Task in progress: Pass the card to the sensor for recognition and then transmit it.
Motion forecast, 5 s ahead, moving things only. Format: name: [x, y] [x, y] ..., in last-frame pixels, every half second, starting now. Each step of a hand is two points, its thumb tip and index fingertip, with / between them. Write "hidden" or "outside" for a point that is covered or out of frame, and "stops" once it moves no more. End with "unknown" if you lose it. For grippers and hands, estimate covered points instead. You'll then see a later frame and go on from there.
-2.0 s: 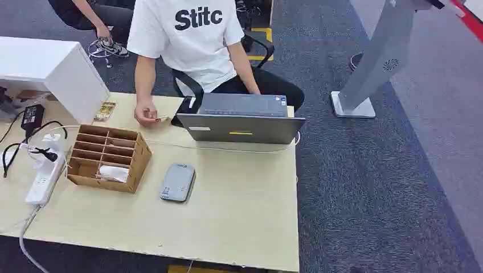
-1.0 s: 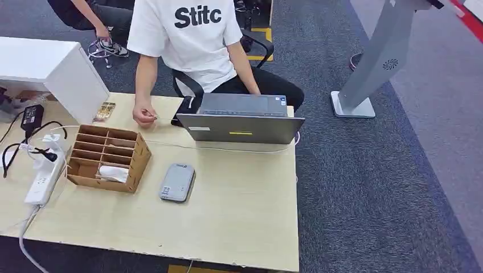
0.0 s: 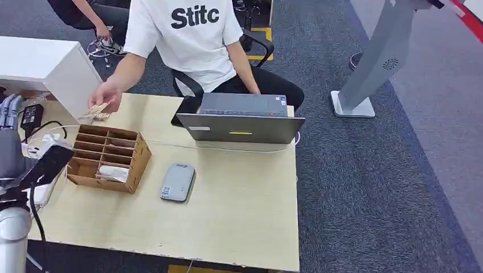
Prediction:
gold printed card: [94, 111] [92, 112] [96, 104] [98, 103] [98, 106] [141, 151] [160, 167] [166, 170] [165, 174] [164, 178] [161, 179]
left hand (robot): [47, 155]/[19, 97] [83, 126]/[64, 80] [97, 107]/[97, 96] [94, 106]/[96, 100] [98, 110]/[100, 104] [144, 154]/[144, 148] [163, 171]/[165, 165] [169, 175]/[171, 169] [168, 178]/[169, 172] [166, 181]/[167, 175] [163, 183]/[165, 176]
hand (human) on the right: [100, 105]/[94, 112] [93, 107]/[86, 112] [98, 100]/[90, 105] [131, 100]/[122, 106] [165, 125]/[166, 130] [169, 128]/[171, 132] stops

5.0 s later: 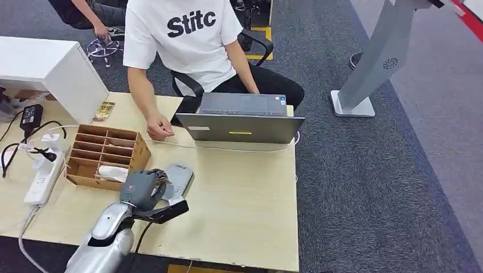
gold printed card: [161, 179] [139, 140] [125, 121] [118, 108] [178, 130] [182, 136] stops
left hand (robot): [163, 183]/[165, 176] [141, 144]/[143, 138] [131, 126]/[132, 118] [120, 115]/[122, 104] [123, 127]/[116, 81] [128, 164]/[128, 115] [88, 184]/[101, 128] [77, 195]/[91, 140] [84, 203]/[95, 153] [93, 208]/[103, 161] [99, 206]/[107, 176]
hand (human) on the right: [171, 130]/[173, 134] [171, 127]/[172, 132] [135, 120]/[135, 131] [122, 104]/[120, 114] [177, 129]/[180, 136] [184, 131]/[186, 138] [182, 129]/[184, 137] [154, 130]/[148, 134] [140, 131]/[130, 133] stops

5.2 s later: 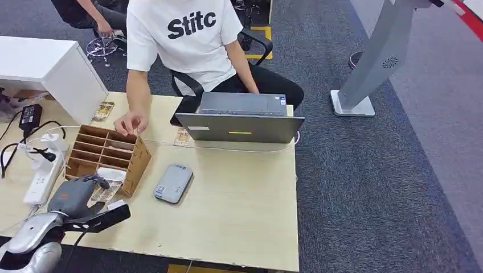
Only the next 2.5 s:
beige printed card: [105, 191] [106, 186] [103, 177] [79, 152] [55, 131] [57, 110]
left hand (robot): [102, 203]/[108, 186] [104, 193]/[108, 181] [101, 180]/[104, 172] [78, 156]/[80, 149] [55, 136]/[55, 127] [57, 120]/[54, 104]
hand (human) on the right: [139, 132]/[130, 133] [138, 132]/[129, 134] [138, 133]/[128, 135] [123, 129]/[115, 135] [57, 117]/[56, 132] [57, 106]/[52, 119]

